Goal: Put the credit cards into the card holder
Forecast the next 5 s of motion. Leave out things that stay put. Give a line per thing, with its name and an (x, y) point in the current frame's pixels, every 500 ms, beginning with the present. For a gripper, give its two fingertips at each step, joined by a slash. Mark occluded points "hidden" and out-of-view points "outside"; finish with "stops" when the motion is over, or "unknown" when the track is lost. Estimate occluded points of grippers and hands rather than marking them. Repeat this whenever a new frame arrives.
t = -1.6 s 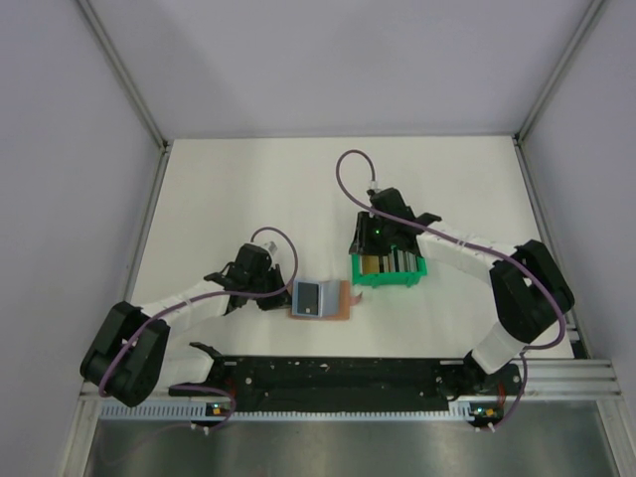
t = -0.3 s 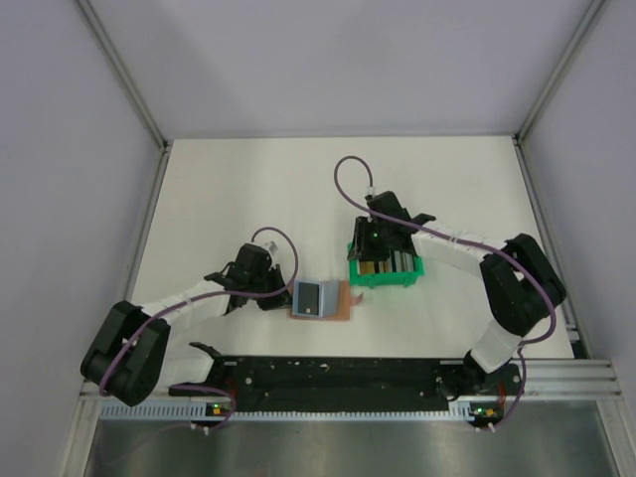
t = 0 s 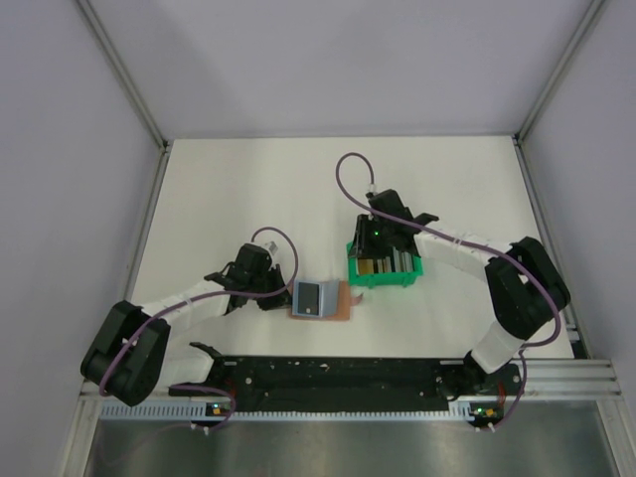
robot's right gripper: (350, 256)/(357, 257) (353, 257)/(355, 257) (356, 256)/(356, 256) (359, 257)/(359, 257) (362, 257)/(362, 257) (359, 259)/(359, 259) (357, 255)/(357, 255) (355, 258)/(355, 258) (356, 239)/(356, 239) (349, 244)/(349, 244) (339, 256)/(339, 256)

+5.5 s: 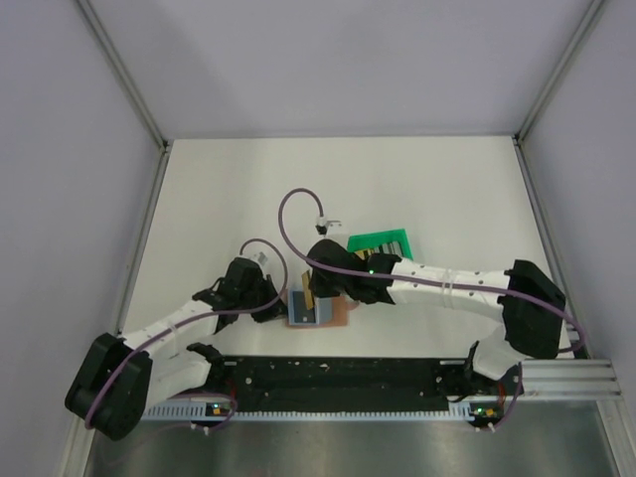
gold card with black stripe: (307, 290) (300, 299) (298, 301) (297, 300) (296, 300) (296, 300) hidden hidden hidden hidden hidden
robot's right gripper: (311, 285)/(311, 285) (301, 293)/(301, 293) (295, 292)/(295, 292) (296, 291)/(296, 291) (296, 291)/(296, 291) (296, 292)/(296, 292) (302, 290)/(302, 290) (308, 287)/(308, 287) stops

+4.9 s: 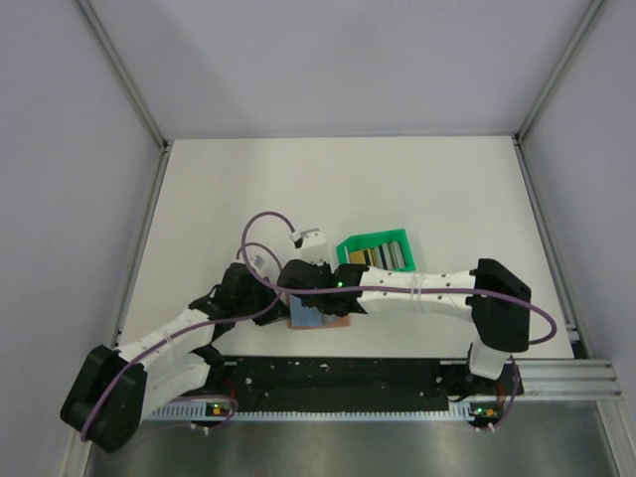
gold card with black stripe: hidden hidden hidden hidden hidden (337, 304) (326, 303) (320, 289) (341, 298) stops
robot's right gripper: (309, 288)/(309, 288) (310, 287)/(310, 287) (313, 289)/(313, 289) (330, 284)/(330, 284) (344, 290)/(344, 290) (339, 294)/(339, 294) (324, 299)/(324, 299) (321, 284)/(321, 284) (344, 291)/(344, 291) stops

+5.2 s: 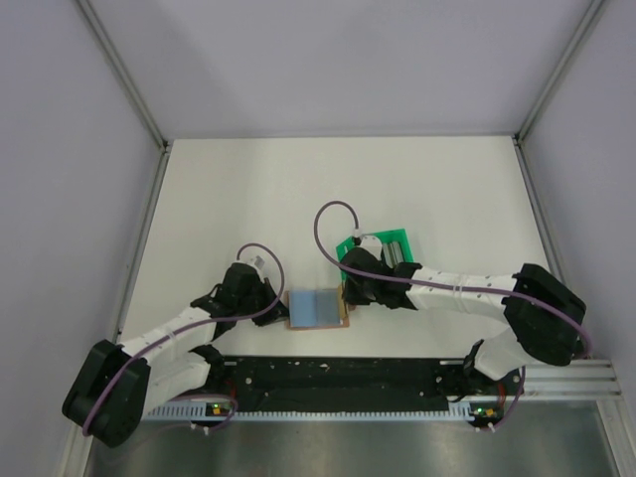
gold card with black stripe: (342, 302) (337, 301) (328, 301) (314, 299) (320, 300) (325, 303) (323, 304) (326, 304) (334, 303) (338, 301) (326, 305)
robot's right gripper: (344, 295)/(344, 295) (341, 298)/(341, 298) (320, 295)/(320, 295) (310, 297)/(310, 297) (328, 299)/(328, 299) (328, 298)/(328, 298) (325, 299)/(325, 299) (327, 299)/(327, 299) (335, 299)/(335, 299) (342, 295)/(342, 295) (327, 301)/(327, 301)

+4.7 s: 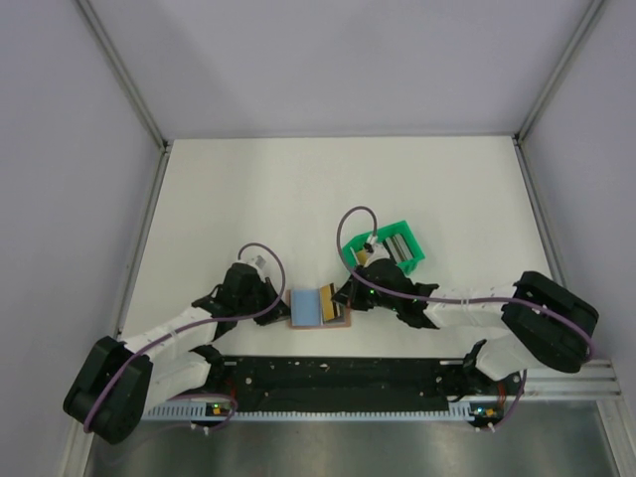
gold card with black stripe: (329, 302) (325, 304) (322, 303) (320, 304) (318, 305) (316, 306) (308, 306) stops
robot's right gripper: (333, 297)/(333, 297) (325, 302)/(325, 302) (326, 298)/(326, 298) (324, 301)/(324, 301) (319, 303)/(325, 304) (314, 305)/(324, 306) (311, 307)/(316, 307) (312, 307)/(320, 307) (333, 268)/(353, 267) (348, 266)/(369, 265) (342, 265)/(363, 264)

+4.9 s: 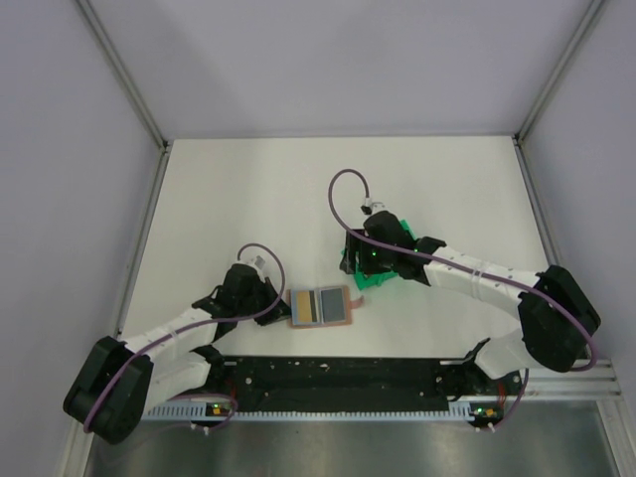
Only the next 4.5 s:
robot's right gripper: (342, 266)/(363, 264) (341, 266)/(362, 265) (339, 268)/(360, 266) (340, 266)/(361, 264) (344, 266)/(357, 265) (345, 263)/(356, 262) (348, 262)/(355, 262) (354, 259)/(354, 259) (358, 258)/(358, 258) (355, 266)/(355, 266)

